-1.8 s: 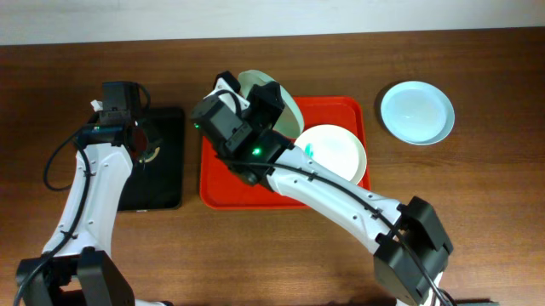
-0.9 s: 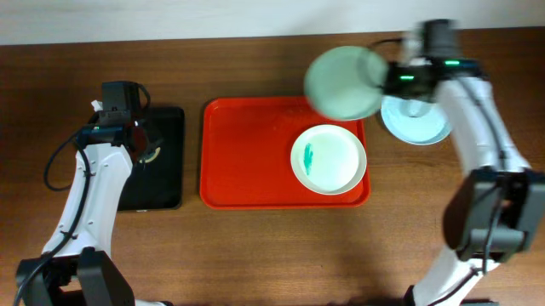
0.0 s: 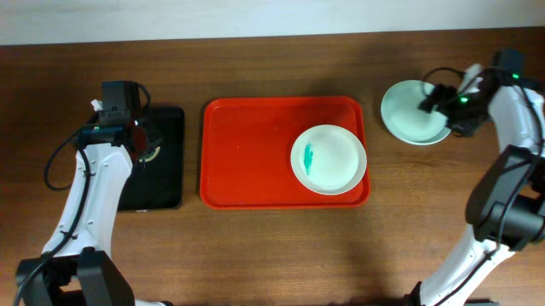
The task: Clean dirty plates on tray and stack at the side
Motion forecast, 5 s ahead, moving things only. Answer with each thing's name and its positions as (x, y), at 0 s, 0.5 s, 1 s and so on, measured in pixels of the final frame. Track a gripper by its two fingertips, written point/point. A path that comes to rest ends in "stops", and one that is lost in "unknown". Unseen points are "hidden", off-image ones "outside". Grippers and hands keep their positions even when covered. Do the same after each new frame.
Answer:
white plate: (329, 159) (329, 159) (328, 159) (327, 161) (324, 166) (318, 168) (307, 165) (296, 158) (278, 154) (256, 162) (256, 162)
green and yellow sponge: (148, 147) (148, 147) (149, 147) (149, 146) (151, 145) (152, 145) (161, 143) (175, 140) (206, 143) (241, 154) (241, 156)
robot's left gripper: (141, 142)/(141, 142) (141, 142)/(141, 142) (141, 141)/(141, 141) (143, 141)/(143, 141) (144, 141)/(144, 141) (145, 141)/(145, 141) (145, 141)/(145, 141) (157, 139)/(157, 139) (213, 140)/(213, 140) (244, 154)/(244, 154) (235, 155)/(235, 155)
robot's right gripper: (417, 108)/(443, 124) (339, 138)/(365, 128) (338, 148)/(360, 140) (338, 157)/(361, 148) (338, 174)/(362, 170) (341, 179)/(356, 179) (337, 157)/(345, 159) (339, 164)/(343, 165) (308, 154)/(308, 154) (290, 157)/(291, 157) (290, 156)/(291, 156)

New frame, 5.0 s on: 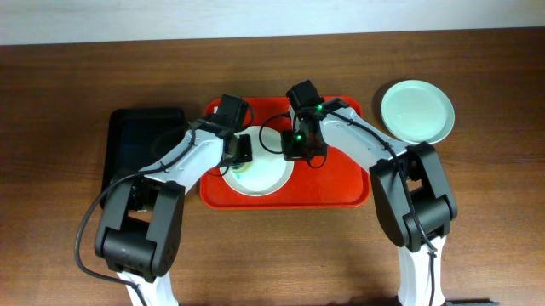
white plate: (256, 162) (255, 159) (251, 159) (251, 159) (253, 158) (250, 157) (253, 160) (253, 160) (258, 159) (267, 146) (281, 120)
green and yellow sponge: (241, 156) (238, 150) (230, 151) (236, 149) (245, 145) (233, 145) (240, 154) (234, 156) (189, 143) (146, 152) (146, 164)
robot's left gripper: (235, 155)/(235, 155) (238, 153)/(238, 153) (225, 167)/(225, 167) (240, 145)/(240, 145) (254, 150)/(254, 150) (217, 144)/(217, 144) (235, 148)/(235, 148) (222, 163)/(222, 163) (195, 125)/(195, 125) (140, 148)/(140, 148) (138, 161)/(157, 148)
robot's right gripper: (290, 156)/(291, 156) (289, 157)/(291, 157) (289, 157)/(291, 157) (289, 157)/(291, 157) (290, 157)/(291, 157) (284, 157)/(285, 157) (290, 156)/(290, 156) (289, 157)/(290, 157) (292, 157)/(292, 157) (298, 129)/(299, 129) (291, 100)/(291, 100)

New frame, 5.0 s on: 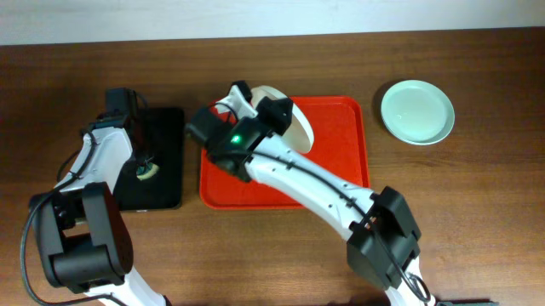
white plate: (281, 120) (268, 133) (324, 123) (380, 114) (414, 109) stops
robot's left gripper: (138, 161)/(157, 148) (121, 156)/(156, 132) stops
robot's right gripper: (291, 100)/(291, 100) (273, 110)/(273, 109) (381, 93)/(382, 93) (451, 119)/(453, 121) (438, 114)/(466, 138) (416, 137)/(455, 160) (393, 186)/(438, 198) (391, 187)/(434, 195) (372, 194)/(413, 183) (372, 185)/(414, 176) (374, 187)/(417, 183)

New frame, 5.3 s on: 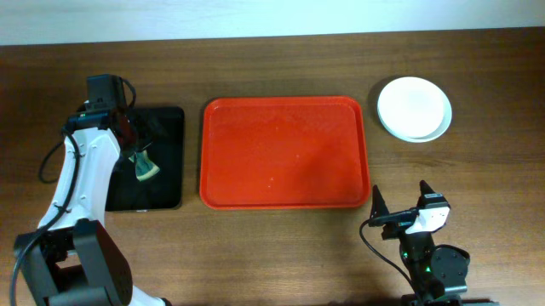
robot's left gripper: (122, 156)/(156, 132) (122, 156)/(156, 132) (122, 156)/(156, 132) (121, 156)/(156, 132) (110, 151)/(150, 129) (137, 183)/(181, 180) (137, 189)/(182, 189) (140, 194)/(185, 193) (136, 194)/(183, 193) (133, 195)/(180, 193) (129, 196)/(176, 192)

